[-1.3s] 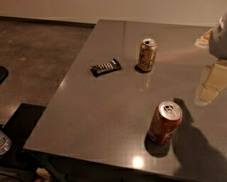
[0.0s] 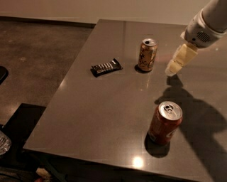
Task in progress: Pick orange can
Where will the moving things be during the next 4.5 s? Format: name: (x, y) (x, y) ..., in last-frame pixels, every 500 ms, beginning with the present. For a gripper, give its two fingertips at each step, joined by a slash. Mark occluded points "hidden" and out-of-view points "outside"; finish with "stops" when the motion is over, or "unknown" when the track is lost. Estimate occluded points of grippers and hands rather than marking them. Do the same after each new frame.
orange can: (147, 55) (147, 55) (147, 55) (147, 55) (147, 55) (147, 55) (147, 53) (147, 49) (147, 40) (147, 33)
robot gripper: (169, 73)/(182, 36) (160, 68)/(178, 37) (153, 65)/(172, 37) (148, 64)/(166, 38) (146, 61)/(159, 42) (144, 58)/(151, 47) (143, 55)/(149, 46) (143, 51)/(149, 42) (145, 42)/(150, 32) (145, 36)/(151, 25)

